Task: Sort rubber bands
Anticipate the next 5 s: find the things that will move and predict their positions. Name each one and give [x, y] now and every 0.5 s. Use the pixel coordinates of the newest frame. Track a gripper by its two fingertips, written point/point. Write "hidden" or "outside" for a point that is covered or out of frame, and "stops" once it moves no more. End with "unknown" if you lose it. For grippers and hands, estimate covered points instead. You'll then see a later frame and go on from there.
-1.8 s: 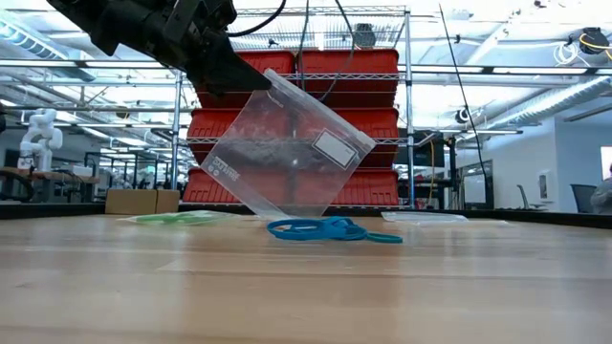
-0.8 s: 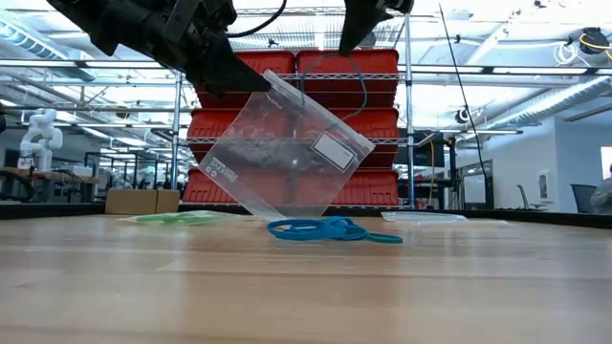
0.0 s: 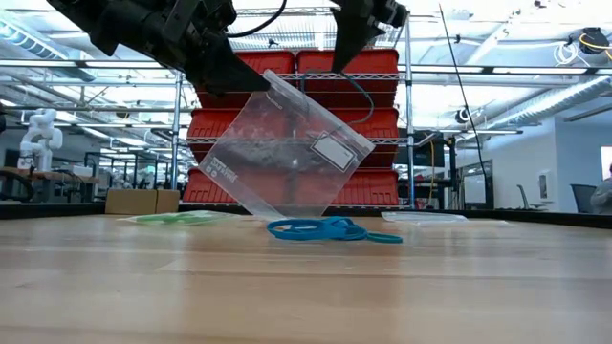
teal rubber band: [336, 107] [336, 115] [330, 119] [316, 127] [303, 141] [299, 179] [299, 193] stops
teal rubber band: [368, 237] [368, 237] [368, 237] [368, 237] [368, 237] [368, 237] [368, 237] [368, 237] [367, 236] [379, 194] [357, 102]
teal rubber band: [341, 233] [341, 233] [341, 233] [341, 233] [341, 233] [341, 233] [341, 233] [341, 233] [341, 233] [358, 222] [373, 230]
blue rubber band: [312, 229] [312, 229] [312, 229] [312, 229] [312, 229] [312, 229] [312, 229] [312, 229] [311, 229] [328, 229] [335, 231]
blue rubber band: [335, 226] [335, 226] [335, 226] [335, 226] [335, 226] [335, 226] [335, 226] [335, 226] [333, 226] [359, 215] [353, 222]
robot's right gripper: [336, 70]/[336, 70] [340, 69]/[340, 69] [314, 72]/[314, 72] [298, 90]/[298, 90] [278, 78]/[283, 81] [345, 71]/[345, 72] [387, 191]/[388, 193] [371, 239]/[386, 240] [384, 259]/[385, 259] [406, 170]/[406, 170] [369, 63]/[369, 63]

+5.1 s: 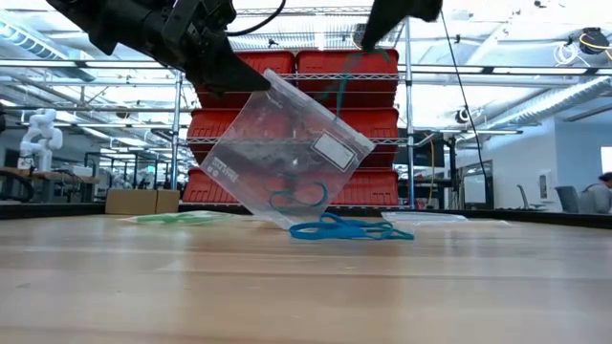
clear zip bag: [287, 152] [284, 153] [281, 154] [261, 152] [248, 148] [250, 149] [255, 147] [260, 142] [263, 140] [263, 138] [262, 135]
teal rubber band: [297, 194] [295, 194] [292, 194] [273, 187] [264, 184] [267, 185] [267, 184] [268, 180] [269, 178] stops
teal rubber band: [351, 81] [321, 143] [291, 205] [279, 230] [279, 230] [284, 216] [290, 168] [289, 101] [289, 82] [283, 94] [273, 105]
robot's left gripper: [270, 88]/[270, 88] [270, 86]/[270, 86] [271, 91]/[271, 91] [251, 91]/[251, 91] [243, 89]/[243, 89] [243, 89]/[243, 89] [244, 88]/[244, 88] [244, 79]/[244, 79] [246, 74]/[246, 74] [246, 72]/[246, 72] [247, 64]/[247, 64]
robot's right gripper: [364, 49]/[364, 49] [340, 10]/[340, 10] [341, 27]/[341, 27] [311, 165]/[311, 165] [295, 230]/[300, 228] [293, 245]/[293, 245] [272, 120]/[272, 120] [279, 20]/[279, 20] [272, 27]/[272, 27] [286, 61]/[286, 61] [280, 90]/[280, 90]

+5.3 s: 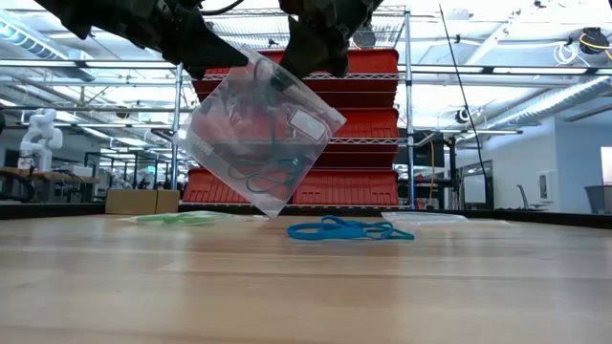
teal rubber band: [268, 112] [255, 137] [245, 157] stops
teal rubber band: [376, 233] [376, 233] [376, 233] [376, 233] [376, 233] [377, 233] [369, 202] [352, 139] [350, 106] [394, 163] [366, 193]
blue rubber band: [350, 226] [350, 226] [350, 226] [350, 226] [350, 226] [350, 226] [349, 223] [351, 197] [348, 176] [369, 205] [382, 226]
robot's right gripper: [274, 84]/[277, 87] [323, 53]/[327, 65] [410, 102]/[408, 112] [388, 211]/[396, 211] [413, 226]/[410, 226] [402, 246]/[401, 245] [404, 169]/[404, 169] [369, 71]/[369, 71] [357, 6]/[357, 6] [419, 122]/[419, 122] [337, 143]/[337, 143]

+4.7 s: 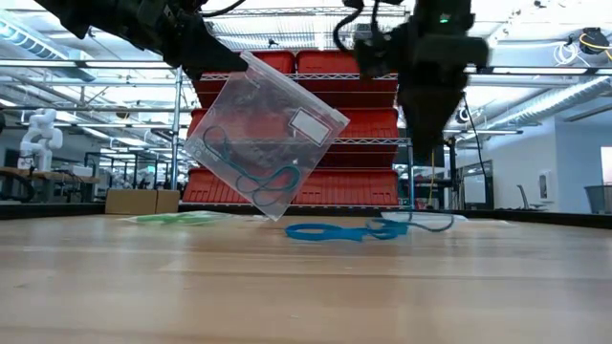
teal rubber band: [421, 204] [330, 185] [318, 180] [237, 62] [247, 5] [290, 23] [282, 27] [290, 27] [292, 32] [296, 40] [295, 59]
robot's right gripper: [416, 161]/[416, 161] [318, 134]/[318, 134] [307, 124]/[307, 124] [283, 15]/[283, 15] outside outside outside outside outside outside [292, 25]/[292, 25]

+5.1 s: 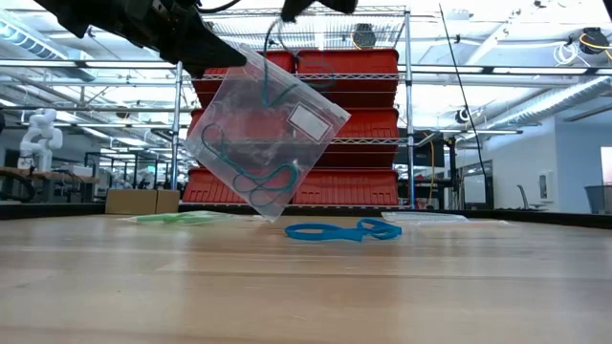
clear zip bag: [266, 132] [266, 132] [262, 132] [260, 134] [263, 134] [264, 133] [264, 131] [267, 126] [263, 133] [267, 139] [298, 148]
teal rubber band: [266, 183] [266, 183] [269, 183] [266, 185] [264, 186] [263, 186] [265, 182] [273, 176] [266, 185] [267, 193] [301, 193]
teal rubber band: [241, 158] [241, 158] [242, 156] [240, 158] [239, 159] [239, 159] [240, 160] [244, 163] [238, 168] [242, 172] [285, 173]
teal rubber band: [295, 63] [282, 66] [287, 81] [289, 90] [290, 90] [288, 96] [285, 119] [281, 150] [275, 160] [278, 169] [313, 175]
robot's left gripper: [246, 63]/[246, 63] [246, 63]/[246, 63] [246, 63]/[246, 63] [245, 64]/[245, 64] [245, 63]/[245, 63] [245, 63]/[245, 63] [245, 63]/[245, 63] [246, 62]/[246, 62] [244, 68]/[244, 68] [245, 74]/[245, 74] [296, 88]/[296, 88]
robot's right gripper: [285, 19]/[285, 19] [269, 13]/[269, 13] [287, 67]/[287, 67] [284, 60]/[284, 60] [280, 61]/[280, 61] [275, 72]/[275, 72] [271, 85]/[271, 85] [263, 71]/[271, 78] [362, 68]/[362, 68] [422, 160]/[422, 160] [399, 177]/[399, 177]

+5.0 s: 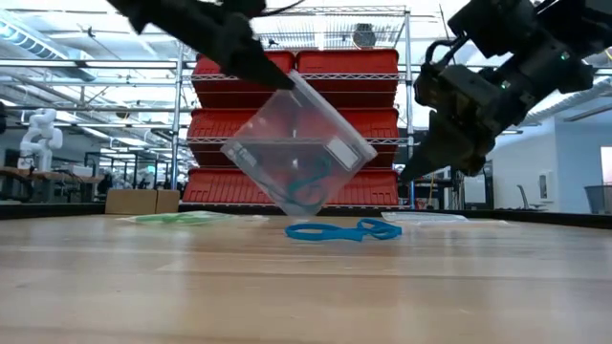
clear zip bag: [298, 148] [300, 167] [301, 207] [304, 220] [309, 219] [328, 217] [327, 224] [327, 223] [331, 217] [345, 171] [354, 140]
teal rubber band: [301, 194] [298, 195] [289, 214] [287, 220] [291, 220] [308, 223] [310, 225] [310, 225] [314, 220] [330, 187] [340, 163]
teal rubber band: [285, 174] [288, 182] [295, 210] [297, 220] [301, 220] [321, 222] [323, 225] [323, 225] [327, 221] [341, 195] [348, 177]
teal rubber band: [314, 175] [310, 187] [311, 211] [311, 220] [315, 220] [328, 219] [330, 224] [330, 224] [331, 218] [323, 175] [316, 144]
blue rubber band: [379, 227] [379, 227] [379, 227] [379, 227] [382, 227] [402, 224] [404, 226] [404, 226] [410, 222] [434, 195] [460, 228]
robot's left gripper: [293, 86]/[293, 86] [313, 129]/[313, 129] [323, 209]/[322, 211] [329, 142]/[326, 139] [308, 139]/[307, 138] [307, 118]/[307, 118] [310, 118]/[309, 110] [310, 118]/[309, 108] [308, 118]/[309, 109] [309, 88]/[308, 77] [321, 68]/[318, 54]
robot's right gripper: [400, 178]/[400, 178] [413, 191]/[413, 191] [405, 189]/[407, 191] [373, 203]/[388, 213] [346, 223]/[355, 227] [339, 175]/[340, 175] [361, 139]/[362, 140] [350, 217]/[367, 221] [352, 210]/[353, 210] [346, 111]/[346, 111] [355, 73]/[355, 73]

